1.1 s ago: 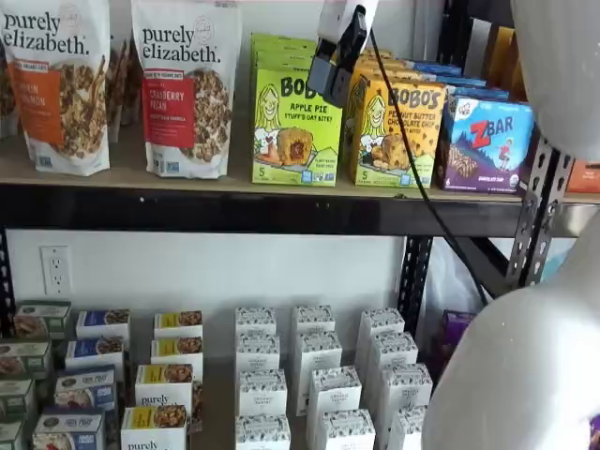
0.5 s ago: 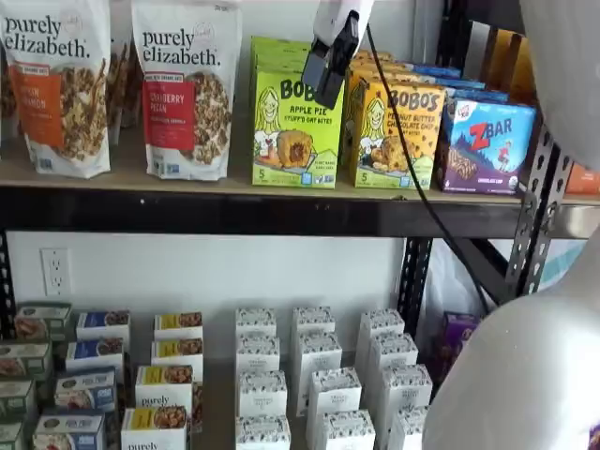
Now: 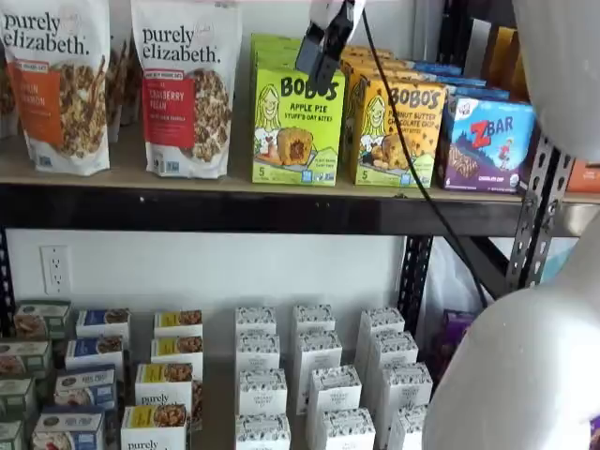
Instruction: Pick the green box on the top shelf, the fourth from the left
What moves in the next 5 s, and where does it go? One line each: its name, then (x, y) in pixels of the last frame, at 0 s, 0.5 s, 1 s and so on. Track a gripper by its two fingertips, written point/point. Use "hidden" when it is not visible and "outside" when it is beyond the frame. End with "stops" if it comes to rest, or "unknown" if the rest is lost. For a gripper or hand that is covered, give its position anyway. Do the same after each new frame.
robot gripper: (317, 91)/(304, 70) (307, 75)/(297, 53) (307, 81)/(298, 56) (310, 93)/(301, 65) (311, 101)/(303, 71) (313, 108)/(305, 77) (313, 115)/(305, 84) (310, 118)/(304, 89) (308, 118)/(304, 94) (307, 116)/(303, 99) (306, 115)/(303, 102)

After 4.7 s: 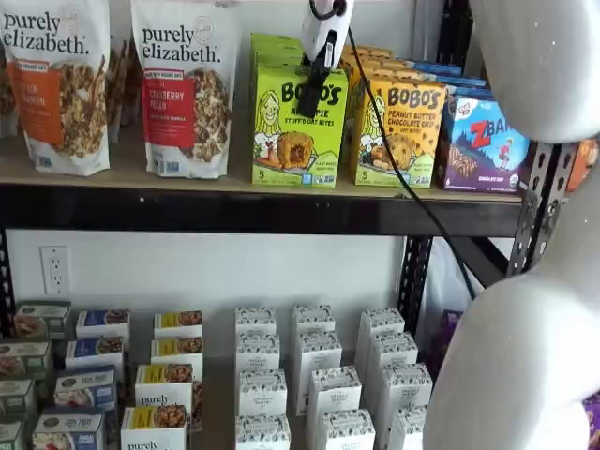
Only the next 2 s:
green Bobo's apple pie box: (299, 127) (299, 126) (299, 124) (302, 121) (307, 116)
robot gripper: (306, 115)/(303, 101) (306, 115)/(303, 103) (305, 114)/(302, 101) (307, 110)/(305, 98) (313, 104)/(310, 92)

